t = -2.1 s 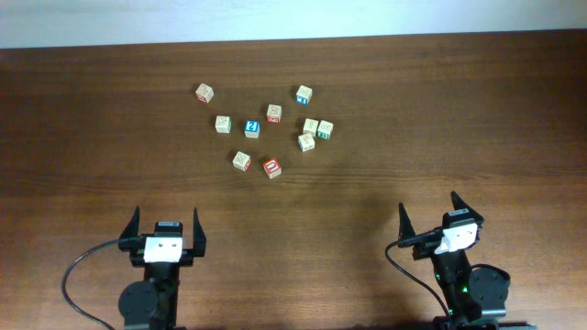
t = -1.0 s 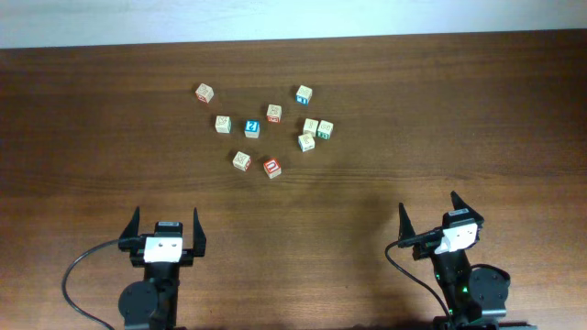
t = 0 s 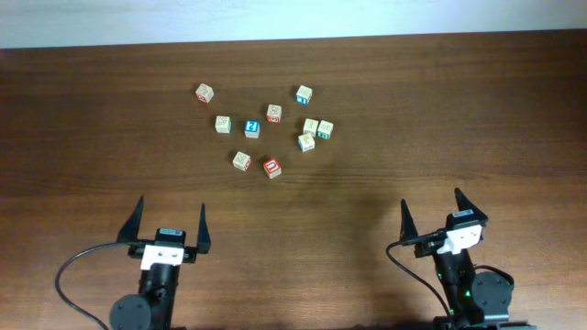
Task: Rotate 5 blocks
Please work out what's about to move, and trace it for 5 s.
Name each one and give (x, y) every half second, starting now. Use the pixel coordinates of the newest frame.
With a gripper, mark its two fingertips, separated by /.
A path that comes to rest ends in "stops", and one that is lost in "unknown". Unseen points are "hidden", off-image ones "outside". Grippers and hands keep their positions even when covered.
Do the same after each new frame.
red U letter block: (272, 168) (272, 168) (272, 168) (272, 168) (275, 173) (280, 181) (288, 191) (288, 191) (288, 191) (288, 191) (280, 193)
cream block with blue side: (306, 142) (306, 142) (306, 142) (306, 142) hidden hidden hidden hidden (309, 148) (315, 164) (300, 203)
robot's left gripper: (145, 197)/(200, 204) (144, 148)/(200, 165) (186, 119)/(225, 126) (129, 129)/(172, 112) (125, 145)/(167, 125) (125, 147)/(168, 127) (125, 146)/(168, 127) (145, 136)/(189, 124) stops
robot's right gripper: (405, 200)/(453, 189) (412, 170)/(465, 154) (385, 141)/(425, 136) (270, 135)/(298, 124) (259, 165)/(275, 159) (274, 179)/(285, 176) (263, 141)/(284, 142) (288, 131)/(311, 128) (293, 140)/(312, 134) (310, 160)/(319, 158) (297, 208)/(306, 206)

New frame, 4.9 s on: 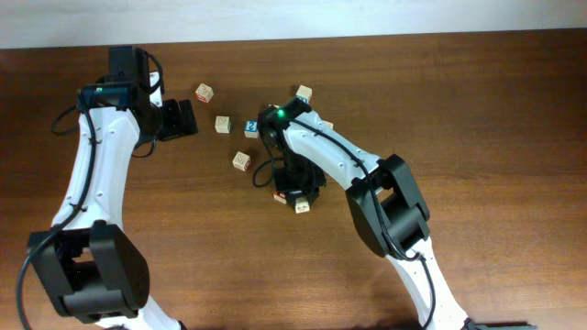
red U letter block: (282, 194) (273, 188) (268, 185) stops
cream block with blue side: (302, 205) (290, 192) (288, 185) stops
cream block with green letter: (325, 129) (325, 129) (325, 129) (325, 129) (325, 130) (328, 134) (330, 156) (312, 173) (304, 178) stops
plain cream block: hidden hidden hidden (310, 127) (310, 127) (307, 127) (307, 127) hidden (307, 127) (311, 138) (318, 155)
robot's right gripper: (298, 207)/(307, 206) (283, 192)/(292, 191) (280, 189)/(297, 187) (297, 126)/(320, 120) (314, 118)/(336, 125) (323, 132)/(340, 137) (322, 161)/(332, 161) (296, 184)/(313, 182) (291, 126)/(313, 124) (302, 131)/(311, 131) (321, 166)/(329, 165)

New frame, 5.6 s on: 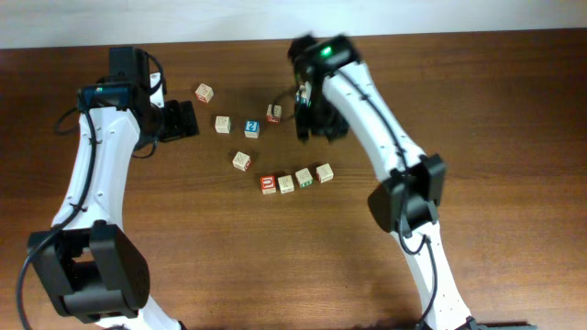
cream block with green letter: (304, 178) (304, 178) (304, 178) (304, 178) (304, 178) (304, 178) (304, 178) (301, 178) (295, 179) (288, 180) hidden
plain cream block: (325, 173) (325, 173) (325, 173) (325, 173) (325, 173) (325, 173) (325, 173) (315, 175) (308, 176) (302, 178) hidden
cream block with red side: (241, 161) (240, 165) (239, 168) (238, 171) (251, 181) (253, 182) (253, 182) (253, 182) (250, 183) stops
robot's left gripper: (151, 137)/(193, 126) (202, 140)/(239, 138) (228, 158)/(250, 163) (232, 171)/(242, 171) (258, 184)/(271, 185) (226, 126)/(247, 126) (176, 126)/(196, 121) (176, 127)/(196, 121) (194, 129)/(214, 125) (193, 112)/(215, 107) (164, 111)/(188, 104)
robot's right gripper: (306, 142)/(328, 141) (357, 116)/(385, 116) (381, 133)/(408, 137) (380, 132)/(408, 136) (379, 131)/(408, 135) (358, 150)/(372, 151) (337, 174)/(344, 175) (323, 175)/(329, 176) (310, 184)/(316, 184) (287, 153)/(301, 151) (262, 206)/(276, 203)

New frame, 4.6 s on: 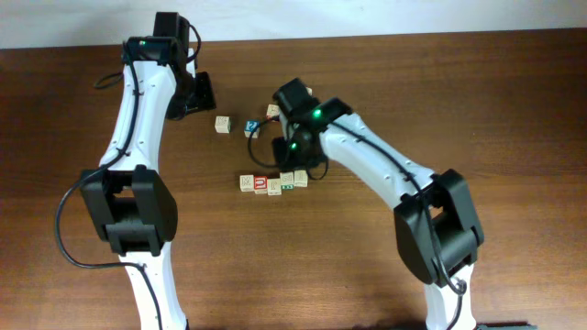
robot's left gripper: (188, 111)/(210, 106) (164, 111)/(189, 104) (165, 114)/(189, 107) (165, 115)/(189, 107) (165, 116)/(189, 108) (165, 116)/(189, 109) (167, 134)/(191, 127) (175, 135)/(193, 130) (160, 97)/(194, 88) stops
robot's right gripper: (280, 168)/(291, 165) (264, 207)/(278, 205) (264, 199)/(277, 198) (262, 195)/(274, 193) (288, 192)/(300, 191) (294, 197)/(303, 196) (312, 167)/(316, 168) (302, 178)/(305, 178) (276, 158)/(291, 157) (281, 162)/(289, 161) (281, 167)/(289, 165)

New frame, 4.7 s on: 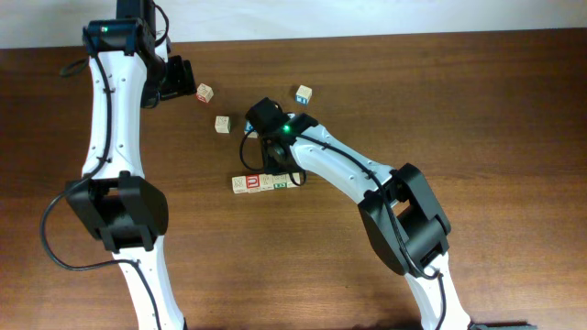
robot's left gripper: (161, 99)/(193, 91) (161, 99)/(193, 91) (161, 99)/(193, 91) (155, 91)/(179, 85) (180, 153)/(205, 146) (201, 158)/(204, 157) (221, 188)/(221, 188) (225, 184)/(225, 184) stops
robot's right gripper: (281, 165)/(289, 164) (282, 167)/(290, 166) (282, 168)/(290, 166) (322, 88)/(335, 88) (330, 144)/(334, 144) (351, 157)/(356, 157) (333, 167)/(333, 167) (321, 176)/(321, 176) (321, 178)/(321, 178) (318, 178)/(318, 178) (303, 179)/(303, 179)

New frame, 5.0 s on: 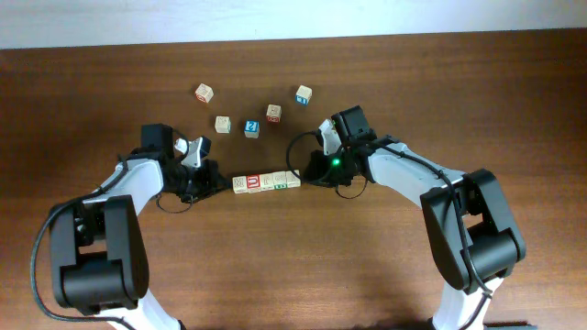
robot's right gripper: (303, 179)/(303, 179) (302, 180)/(302, 180) (302, 180)/(302, 180) (302, 180)/(302, 180) (302, 180)/(302, 180) (299, 179)/(299, 179) (296, 180)/(296, 180) (296, 185)/(297, 185) (296, 187)/(296, 187) (294, 185)/(294, 185) (289, 181)/(289, 181)

